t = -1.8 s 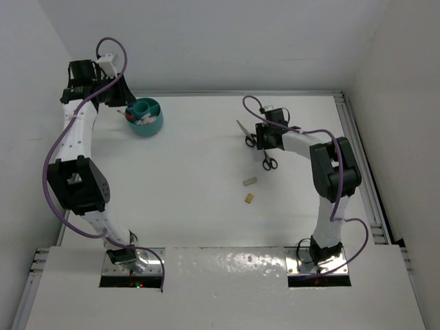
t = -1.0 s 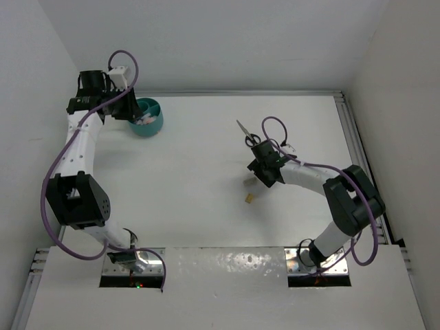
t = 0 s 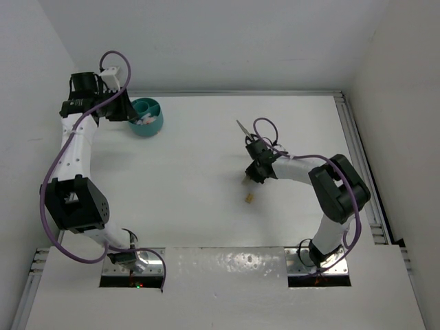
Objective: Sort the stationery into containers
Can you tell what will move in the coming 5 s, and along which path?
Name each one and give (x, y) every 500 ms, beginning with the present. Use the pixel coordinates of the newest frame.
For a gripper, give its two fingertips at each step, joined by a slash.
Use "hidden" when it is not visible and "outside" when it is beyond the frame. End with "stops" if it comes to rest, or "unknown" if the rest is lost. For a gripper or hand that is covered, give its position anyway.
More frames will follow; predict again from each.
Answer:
grey eraser: (247, 179) (220, 126) hidden hidden hidden (143, 70) hidden hidden hidden hidden (164, 101)
robot's left gripper: (132, 114)/(135, 114) (164, 114)/(170, 117) (189, 114)/(195, 116) (197, 115)/(201, 116) (198, 115)/(199, 115) (147, 81)/(148, 81) (147, 89)/(149, 89) (149, 95)/(150, 95) (153, 99)/(154, 99) (158, 100)/(159, 101) (159, 108)/(160, 108)
robot's right gripper: (250, 174)/(252, 176) (222, 124)/(224, 125) (201, 101)/(203, 101) (200, 104)/(202, 104) (200, 103)/(204, 105) (214, 111)/(224, 114) (223, 124)/(233, 127) (229, 131)/(238, 133) (233, 133)/(242, 136) (238, 134)/(248, 136) (240, 132)/(250, 135)

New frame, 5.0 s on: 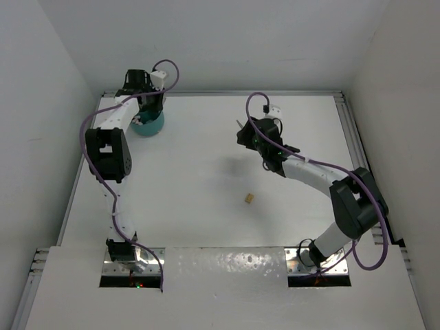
grey eraser: (164, 100) (159, 107) (156, 106) (158, 108) hidden hidden (156, 116) (156, 116) (156, 116) hidden hidden
small tan eraser: (249, 198) (249, 198) (249, 198) (249, 198) (249, 198) (249, 198) (249, 198) hidden hidden hidden (203, 139)
robot's left gripper: (159, 107)/(160, 108) (152, 114)/(154, 114) (151, 113)/(152, 113) (152, 114)/(154, 114) (152, 116)/(156, 117) (151, 108)/(158, 110) (149, 95)/(157, 97) (151, 103)/(159, 105) (152, 100)/(160, 102) (184, 114)/(190, 119) (197, 129)/(203, 134)
robot's right gripper: (240, 132)/(250, 135) (243, 134)/(253, 137) (244, 134)/(254, 137) (244, 134)/(254, 137) (245, 135)/(255, 138) (249, 145)/(261, 147) (244, 188)/(257, 189) (247, 196)/(254, 198) (250, 196)/(253, 197) (216, 148)/(218, 146) (203, 133)/(205, 131)

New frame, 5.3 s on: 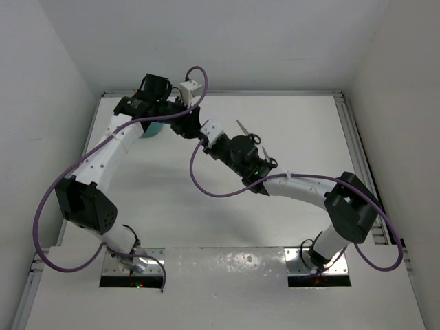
small tan eraser: (202, 140) (201, 140) (203, 140) (175, 111) hidden hidden hidden hidden hidden (154, 117) (154, 117)
robot's left gripper: (199, 130)/(204, 134) (200, 133)/(202, 134) (199, 133)/(199, 134) (170, 105)/(171, 106) (154, 102)/(155, 102) (153, 108)/(154, 109) (151, 105)/(158, 107) (155, 89)/(163, 91) (158, 93)/(165, 95) (159, 97)/(167, 99) (159, 96)/(167, 98)
robot's right gripper: (201, 136)/(203, 133) (199, 137)/(201, 134) (194, 140)/(208, 127) (210, 149)/(229, 136) (219, 154)/(238, 142) (220, 157)/(240, 145) (228, 152)/(240, 147) (275, 147)/(279, 146) (271, 161)/(277, 159) (271, 164)/(276, 163) (280, 157)/(285, 158)

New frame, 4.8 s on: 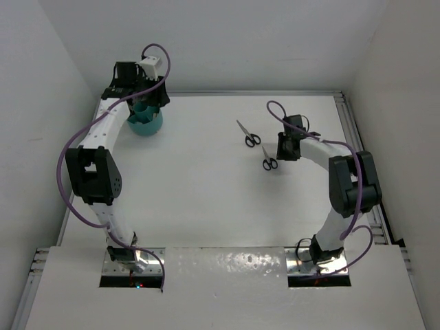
small black-handled scissors: (269, 159) (268, 159) (266, 159) (265, 157) (263, 155) (263, 155) (263, 155) (263, 157) (261, 152) (249, 146) (229, 152)
robot's left gripper: (160, 97)/(167, 99) (159, 97)/(167, 99) (160, 99)/(168, 101) (161, 100)/(168, 102) (160, 101)/(168, 103) (161, 101)/(168, 103) (161, 101)/(169, 103) (157, 101)/(165, 102) (191, 115)/(197, 121) (194, 128)/(192, 139) (212, 168)/(206, 177)
robot's right gripper: (279, 158)/(284, 158) (279, 160)/(283, 161) (278, 161)/(281, 162) (276, 167)/(279, 167) (272, 163)/(275, 163) (269, 152)/(272, 153) (269, 160)/(271, 160) (269, 159)/(269, 159) (269, 154)/(269, 154) (259, 151)/(259, 151) (236, 156)/(236, 156)

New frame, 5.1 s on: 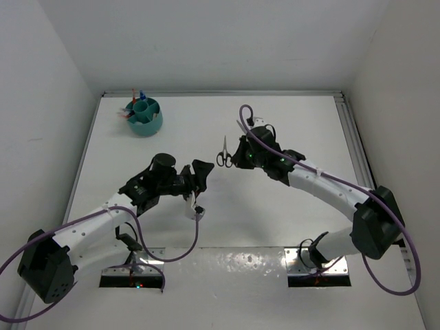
small black-handled scissors: (224, 153) (217, 158) (214, 155) (210, 156) (207, 152) (183, 123) (147, 83) (137, 89) (139, 104) stops
robot's left gripper: (213, 166)/(207, 174) (214, 160)/(210, 166) (212, 162)/(208, 167) (210, 161)/(209, 162) (209, 159)/(209, 159) (184, 107)/(184, 107) (143, 80)/(143, 80) (135, 87)/(136, 87) (134, 97)/(137, 98) (130, 87)/(138, 89) (149, 84)/(157, 88)
robot's right gripper: (232, 159)/(232, 159) (225, 163)/(225, 163) (222, 159)/(222, 159) (217, 161)/(217, 161) (212, 160)/(223, 160) (242, 130)/(258, 132) (241, 135)/(257, 137) (239, 135)/(253, 137) (241, 136)/(256, 138) (259, 133)/(261, 133) (266, 134)/(272, 136)

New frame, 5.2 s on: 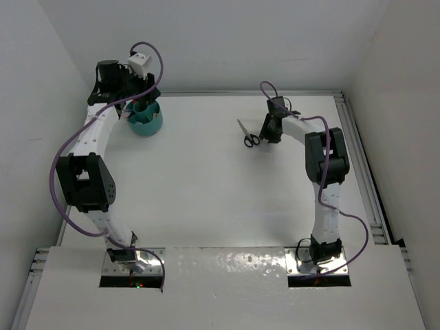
large black-handled scissors: (248, 135) (247, 135) (246, 134) (245, 134) (244, 138) (239, 140) (225, 138) (213, 145) (211, 146) (208, 147) (206, 148)
robot's left gripper: (151, 88)/(159, 92) (156, 91)/(163, 95) (156, 92)/(164, 95) (157, 92)/(164, 96) (157, 92)/(164, 96) (189, 132)/(189, 140) (207, 144)/(204, 156) (205, 147)/(202, 157) (207, 150)/(203, 158) (206, 151)/(206, 152) (204, 151)/(204, 152)
robot's right gripper: (263, 139)/(269, 141) (256, 141)/(261, 142) (252, 139)/(256, 140) (250, 139)/(255, 139) (250, 142)/(250, 142) (249, 143)/(249, 143) (233, 145)/(233, 145) (222, 154)/(222, 154) (219, 154)/(219, 154) (215, 154)/(215, 154) (212, 152)/(222, 153)

